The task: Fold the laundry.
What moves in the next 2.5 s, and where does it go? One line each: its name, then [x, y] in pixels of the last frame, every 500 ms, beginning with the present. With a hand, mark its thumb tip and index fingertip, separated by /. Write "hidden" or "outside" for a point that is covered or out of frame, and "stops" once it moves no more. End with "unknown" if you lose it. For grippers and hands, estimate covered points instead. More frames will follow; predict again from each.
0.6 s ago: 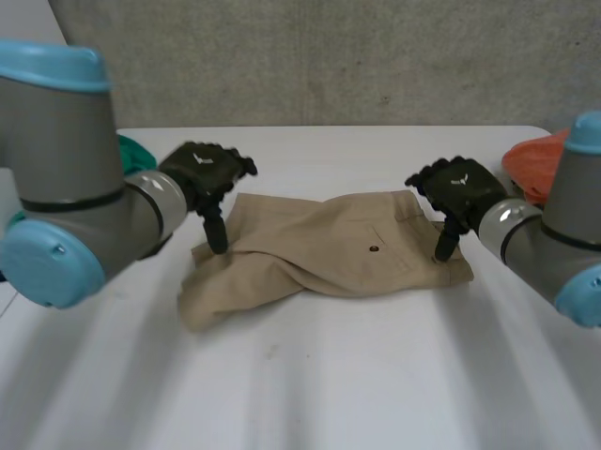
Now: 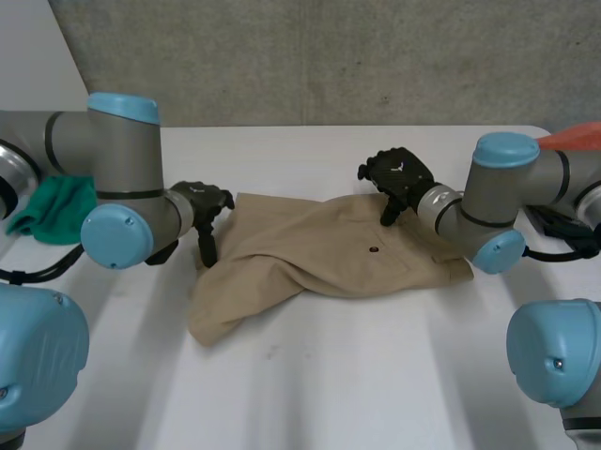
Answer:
khaki shorts: [317, 252] [328, 233] [338, 214] [336, 231] [349, 233] [402, 244]
left robot hand: [210, 264]/[232, 207] [225, 211]/[243, 163] [239, 158]/[253, 119] [252, 162]/[274, 84] [264, 163]/[284, 74] [239, 161]/[257, 70]
right robot hand: [386, 223]/[360, 177] [415, 201]/[396, 165] [444, 180]/[431, 152] [448, 216]/[429, 158] [470, 253]/[459, 224] [494, 209]/[470, 181]

